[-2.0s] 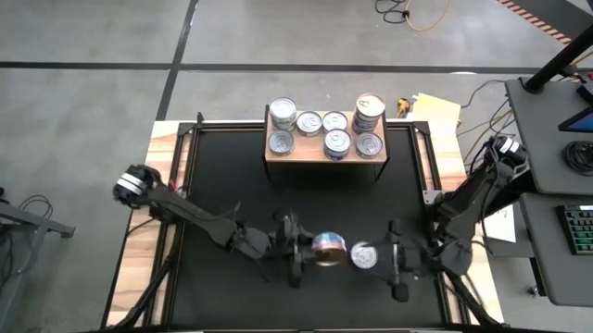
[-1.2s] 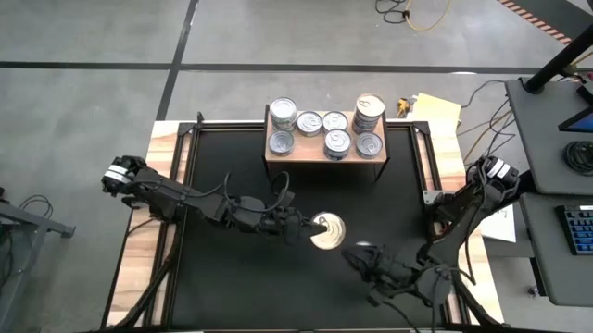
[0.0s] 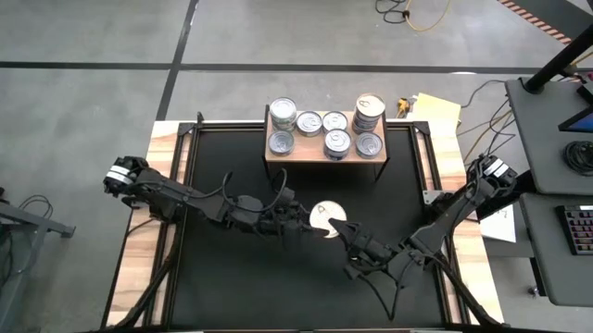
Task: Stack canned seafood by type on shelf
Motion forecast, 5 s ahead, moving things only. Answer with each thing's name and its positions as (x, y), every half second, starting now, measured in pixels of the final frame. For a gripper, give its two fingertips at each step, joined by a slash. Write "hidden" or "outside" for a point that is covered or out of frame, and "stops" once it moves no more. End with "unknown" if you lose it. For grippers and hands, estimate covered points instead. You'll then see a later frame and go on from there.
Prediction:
gold-lidded seafood can: (328, 219) (348, 179) (364, 140) (372, 118) (374, 107) (373, 101) stops
left gripper: (324, 216)/(328, 232) (314, 199)/(316, 228) (294, 189)/(292, 221) (271, 184)/(267, 212) (262, 180)/(254, 208) (260, 180)/(247, 208) stops
right gripper: (329, 220)/(333, 228) (351, 179)/(348, 189) (365, 138)/(362, 153) (366, 114)/(369, 130) (365, 100)/(372, 118) (363, 89)/(370, 111) stops

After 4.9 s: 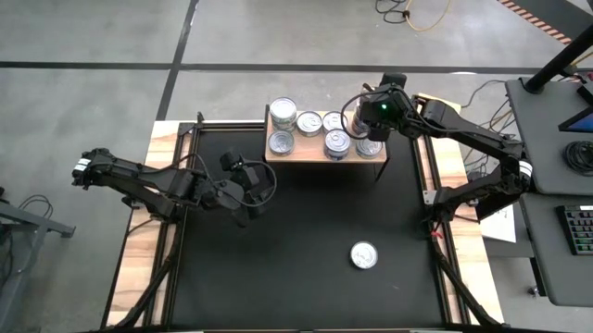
left gripper: (258, 181)/(245, 209) (258, 181)/(245, 209) (258, 181)/(245, 209) (258, 181)/(245, 209) (258, 181)/(245, 209) (263, 189)/(251, 217) (269, 201)/(261, 230) (276, 213)/(271, 243) (284, 225)/(280, 256) (292, 234)/(287, 264) (300, 239)/(295, 269)
right gripper: (363, 85)/(370, 108) (364, 84)/(371, 108) (365, 83)/(372, 110) (367, 83)/(373, 110) (369, 82)/(374, 111) (370, 106)/(375, 134) (372, 146)/(376, 171) (373, 186)/(378, 209) (375, 216)/(378, 236) (378, 232)/(380, 249) (382, 243)/(383, 257)

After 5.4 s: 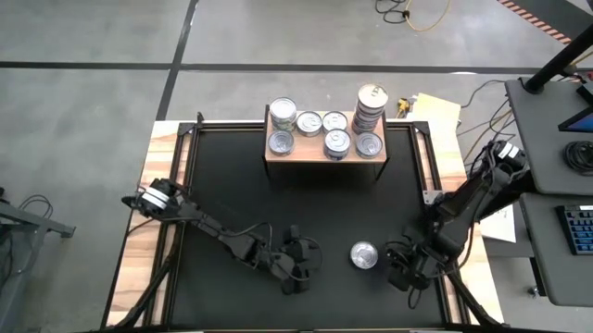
silver can with blue label: (363, 254) (363, 254) (358, 254) (352, 252) (346, 250) stops
left gripper: (306, 244)/(301, 274) (308, 244)/(304, 274) (308, 241)/(306, 271) (313, 240)/(313, 267) (320, 239)/(321, 263) (325, 239)/(328, 260) (329, 242)/(331, 257) (332, 244)/(334, 255) stops
right gripper: (385, 252)/(385, 265) (376, 261)/(375, 268) (371, 260)/(370, 266) (366, 255)/(365, 260) (361, 249)/(360, 254) (358, 244)/(358, 249) (361, 242)/(361, 247) (363, 242)/(363, 245) (364, 242)/(364, 245) (363, 242)/(363, 244) (359, 238)/(359, 242)

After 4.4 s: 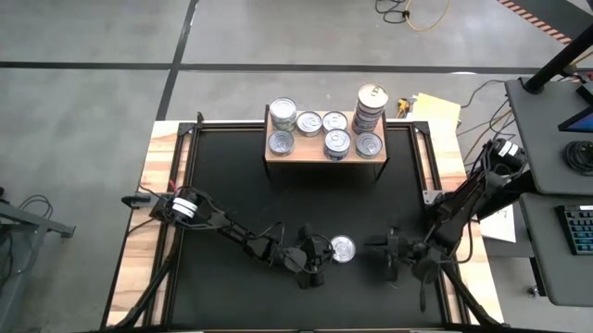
left gripper: (334, 246)/(335, 253) (334, 247)/(335, 253) (334, 247)/(335, 253) (334, 247)/(335, 253) (333, 248)/(334, 254) (333, 250)/(334, 255) (331, 252)/(332, 258) (330, 254)/(331, 260) stops
right gripper: (364, 242)/(364, 245) (360, 239)/(360, 243) (359, 237)/(359, 241) (359, 243)/(362, 246) (357, 247)/(361, 241) (354, 251)/(356, 243) (352, 252)/(354, 244) (350, 255)/(353, 246) (348, 258)/(352, 247) (344, 262)/(349, 249) (341, 260)/(347, 248)

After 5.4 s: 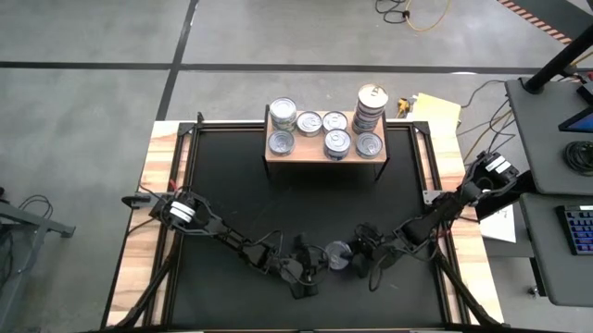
silver can with blue label: (337, 255) (338, 253) (338, 251) (337, 246) (333, 236) (326, 230) (324, 232) (322, 235) (322, 235) (323, 234) (322, 227)
left gripper: (328, 258)/(329, 264) (323, 262)/(324, 268) (318, 267)/(318, 272) (312, 268)/(312, 273) (304, 253)/(304, 259) (303, 231)/(303, 240) (306, 220)/(307, 235) (310, 220)/(312, 243) (314, 222)/(316, 243) (319, 226)/(319, 240) (317, 220)/(316, 230)
right gripper: (340, 256)/(345, 248) (342, 255)/(345, 245) (344, 254)/(345, 243) (345, 250)/(345, 238) (342, 240)/(342, 229) (336, 236)/(335, 223) (333, 236)/(332, 224) (332, 239)/(331, 226) (330, 240)/(329, 228) (329, 242)/(330, 228) (331, 240)/(333, 232)

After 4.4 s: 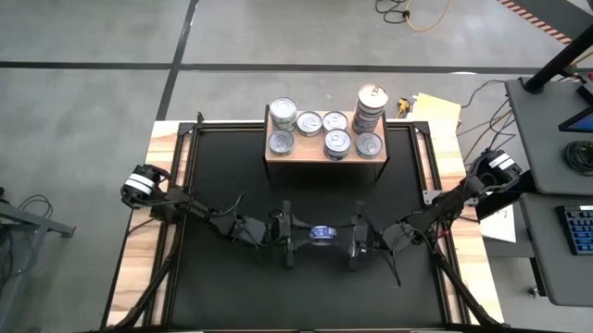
silver can with blue label: (323, 236) (322, 228) (321, 221) (320, 219) (324, 211) (330, 184) (333, 148) (338, 142) stops
left gripper: (320, 228)/(320, 241) (317, 221)/(316, 232) (315, 215)/(313, 222) (313, 213)/(311, 219) (312, 210)/(309, 220) (305, 198)/(302, 213) (291, 183)/(292, 203) stops
right gripper: (329, 242)/(329, 228) (331, 240)/(332, 231) (332, 238)/(336, 235) (328, 229)/(333, 233) (328, 211)/(332, 219) (333, 184)/(335, 193) (334, 145)/(334, 157) (336, 139)/(338, 152) stops

